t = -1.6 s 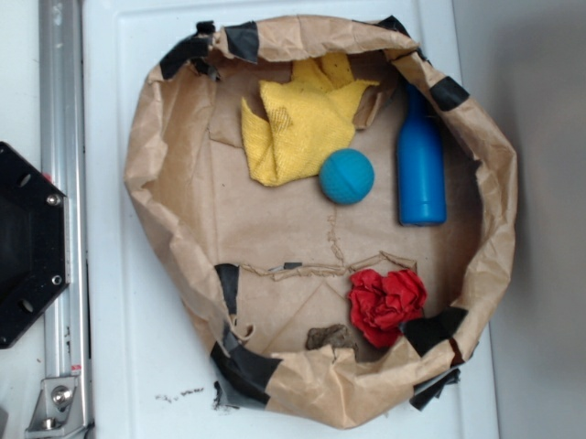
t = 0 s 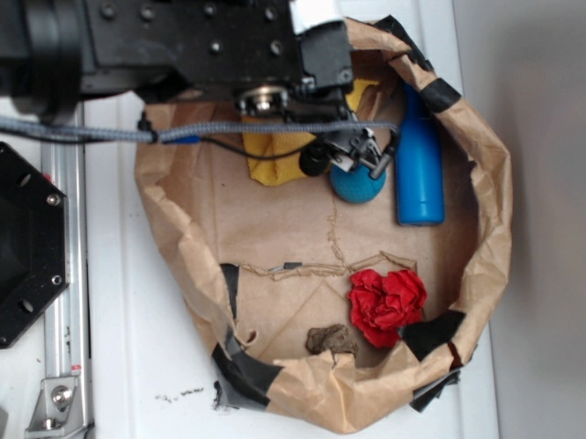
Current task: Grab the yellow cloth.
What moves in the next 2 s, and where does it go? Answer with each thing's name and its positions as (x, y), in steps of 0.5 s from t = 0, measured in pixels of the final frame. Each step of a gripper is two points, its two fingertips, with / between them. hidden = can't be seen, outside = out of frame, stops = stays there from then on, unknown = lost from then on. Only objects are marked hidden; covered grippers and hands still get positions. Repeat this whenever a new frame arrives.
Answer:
yellow cloth: (300, 121) (300, 121) (300, 124) (303, 130) (309, 137)
teal ball: (357, 176) (362, 168) (362, 164) (355, 168) (355, 173)
blue plastic bottle: (419, 160) (415, 156) (414, 152) (407, 151) (407, 152)
black robot gripper: (261, 99)/(334, 82) (275, 101)/(347, 84) (286, 110)/(353, 93) (310, 114)/(327, 103) (319, 113)/(335, 102)

